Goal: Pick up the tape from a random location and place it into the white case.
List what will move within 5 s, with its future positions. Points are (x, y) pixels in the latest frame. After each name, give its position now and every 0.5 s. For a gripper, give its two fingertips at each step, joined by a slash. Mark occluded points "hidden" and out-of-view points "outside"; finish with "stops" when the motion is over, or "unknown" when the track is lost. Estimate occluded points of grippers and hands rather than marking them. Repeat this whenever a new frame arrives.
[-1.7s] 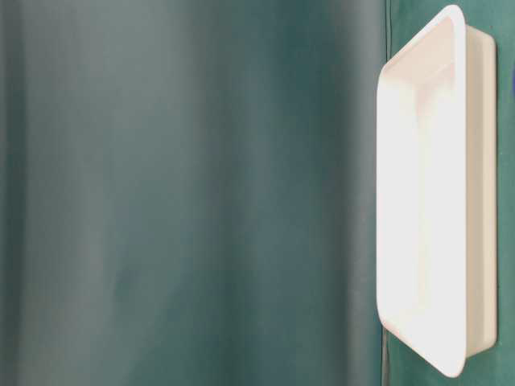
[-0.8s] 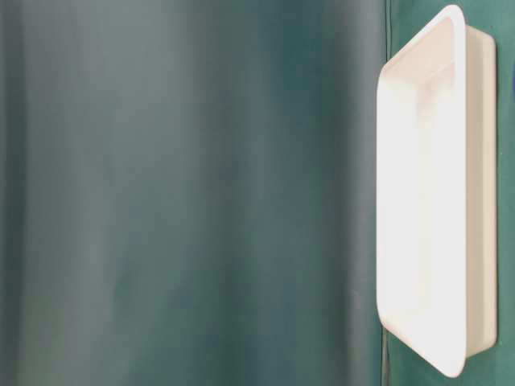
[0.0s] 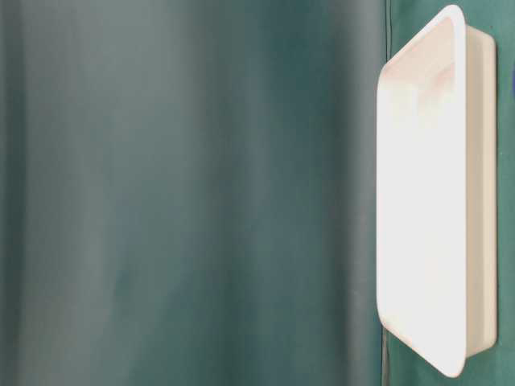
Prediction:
robot's left gripper: outside outside outside (119, 348)/outside (111, 217)/(55, 258) (95, 163)/(31, 184) (206, 143)/(184, 151) (288, 165)/(294, 173) (292, 164)/(301, 175) (293, 165)/(300, 174) (352, 158)/(387, 163)

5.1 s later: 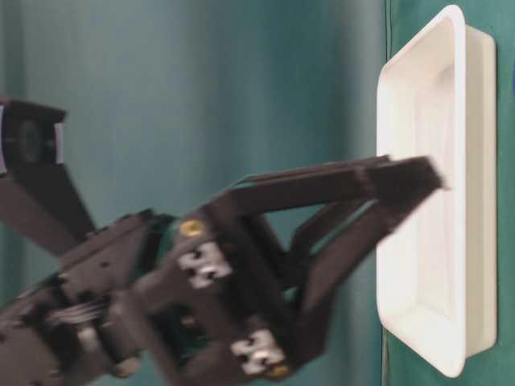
teal tape roll: hidden hidden hidden hidden hidden hidden hidden (384, 216) (238, 220) (194, 226) (195, 231)
robot's left gripper: (378, 154)/(425, 157) (470, 149)/outside outside outside outside outside outside (388, 204)/(397, 209) (190, 214)/(183, 222) (176, 219)/(168, 227) (176, 219)/(168, 227)

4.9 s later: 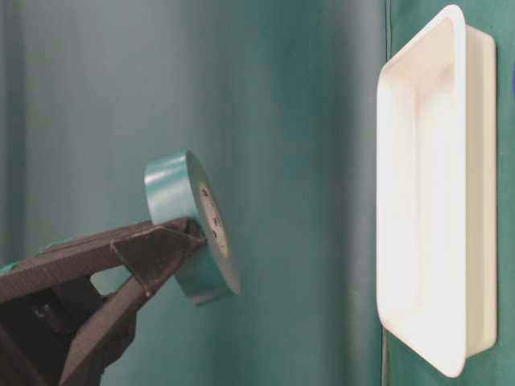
teal tape roll: (192, 228) (205, 242) (217, 256) (228, 279) (238, 282) (245, 224) (245, 187) (246, 188) (247, 189) (263, 189) (349, 193)
robot's left gripper: (175, 219)/(167, 227) (176, 215)/(169, 222) (201, 218)/(198, 216) (221, 270)/(219, 266) (226, 280)/(225, 274) (230, 195)/(230, 189) (235, 171)/(235, 165) (235, 172)/(236, 165) (237, 173)/(237, 167) (246, 173)/(247, 166) (341, 176)/(345, 170)

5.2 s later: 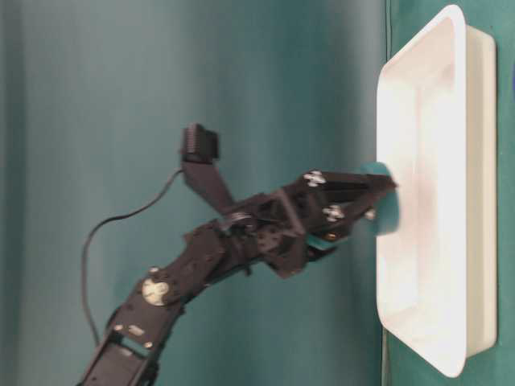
teal tape roll: (380, 199) (414, 202) (434, 201) stops
robot's left gripper: (374, 182)/(379, 175) (417, 185)/(424, 179) (404, 189)/(434, 165) (389, 193)/(418, 169) (264, 191)/(274, 168) (275, 164)/(290, 149) (241, 207)/(249, 207) (152, 354)/(140, 383) outside outside outside

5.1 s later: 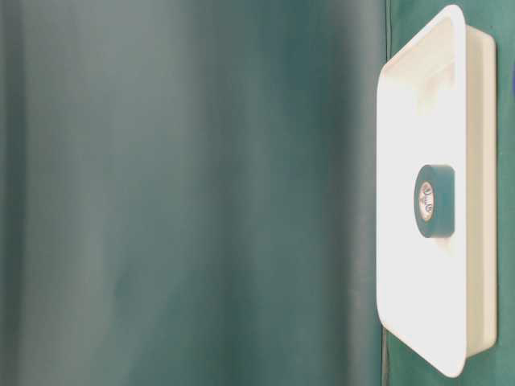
robot's right gripper: outside outside outside (237, 4)/(243, 128) (271, 119)/(266, 210) (459, 142)/(387, 204) outside/(418, 172) (513, 96)/(416, 174) (513, 99)/(416, 176) outside outside

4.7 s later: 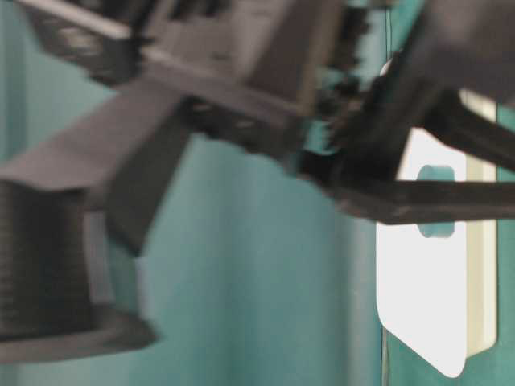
robot's right gripper: outside outside outside outside outside outside outside outside (510, 149)/(465, 175) (327, 113)/(314, 145) (319, 109)/(307, 142)

